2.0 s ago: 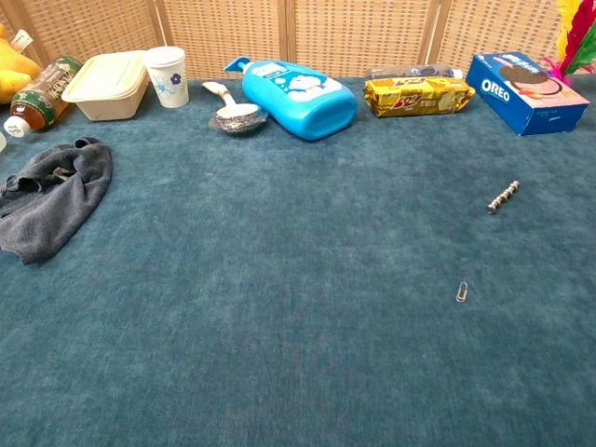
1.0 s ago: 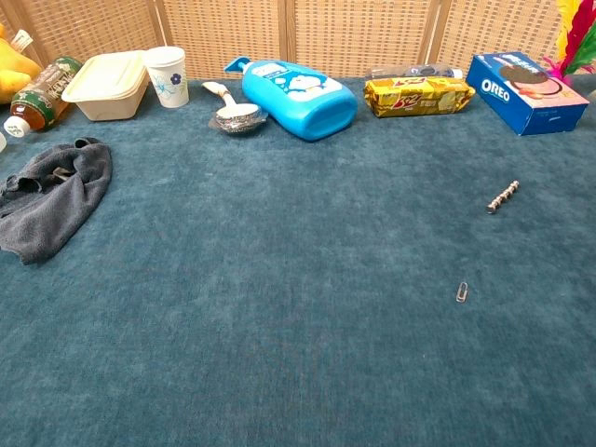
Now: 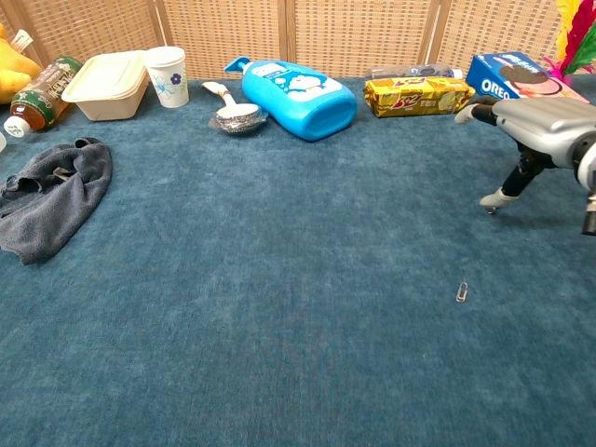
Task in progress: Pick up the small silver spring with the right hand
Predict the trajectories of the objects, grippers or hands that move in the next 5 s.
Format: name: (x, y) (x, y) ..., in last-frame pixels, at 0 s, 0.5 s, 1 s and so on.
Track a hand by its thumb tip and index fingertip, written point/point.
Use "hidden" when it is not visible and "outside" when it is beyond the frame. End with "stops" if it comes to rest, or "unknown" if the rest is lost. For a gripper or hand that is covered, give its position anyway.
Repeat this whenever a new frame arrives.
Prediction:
small silver spring: (503, 197) (503, 197) (503, 197) (507, 197) (513, 198) (513, 198) (512, 198) (517, 198) (518, 198) (522, 198) (529, 198)
right robot hand: (481, 202)/(455, 120) (468, 197)/(445, 119) (462, 201)/(441, 123) (480, 205)/(458, 127) (527, 202)/(503, 123) (505, 199)/(483, 120) (497, 201)/(477, 125) (493, 199)/(469, 119) (485, 208)/(461, 129) (497, 207)/(471, 127) (499, 197)/(474, 115)

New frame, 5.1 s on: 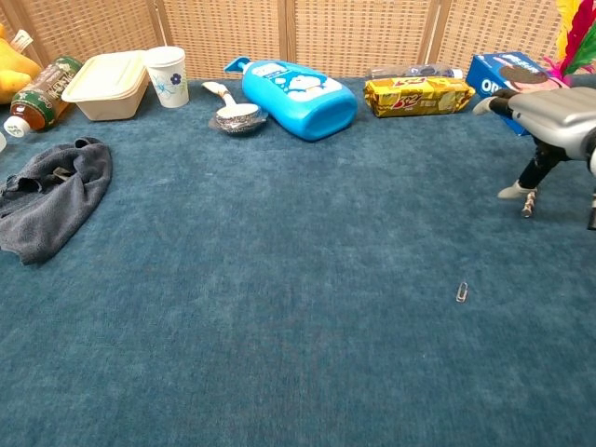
small silver spring: (530, 198) (530, 198) (537, 197) (553, 195) (563, 194) stops
right robot hand: (499, 196)/(474, 113) (497, 202)/(476, 125) (525, 207)/(504, 129) (558, 206)/(537, 127) (577, 201)/(557, 122) (574, 195)/(554, 125) (546, 195)/(543, 164) (547, 194)/(549, 167) (543, 192)/(547, 169) (544, 191)/(547, 171) (543, 194)/(547, 177)

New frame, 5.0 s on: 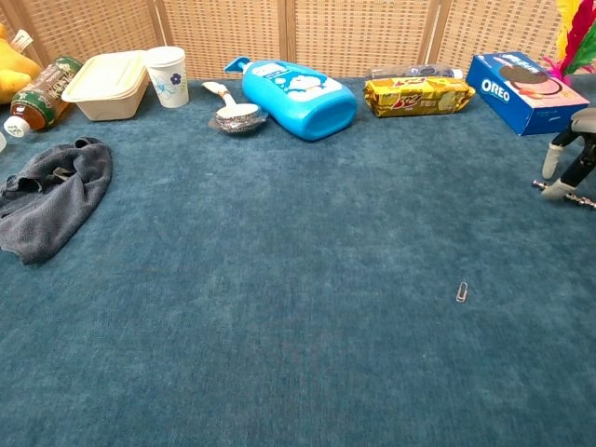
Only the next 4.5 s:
small silver spring: (566, 195) (567, 197) (568, 200) (568, 200) (568, 199) (566, 198) (537, 189) (533, 177) (536, 206) (484, 250)
right robot hand: (543, 194)/(547, 177) (538, 201)/(542, 186) (538, 201)/(543, 188) (539, 198)/(544, 188) (539, 198)/(543, 190) (538, 194)/(541, 187) (522, 177)/(523, 169) (527, 163)/(526, 155) (535, 188)/(530, 181) (482, 234)/(476, 225)

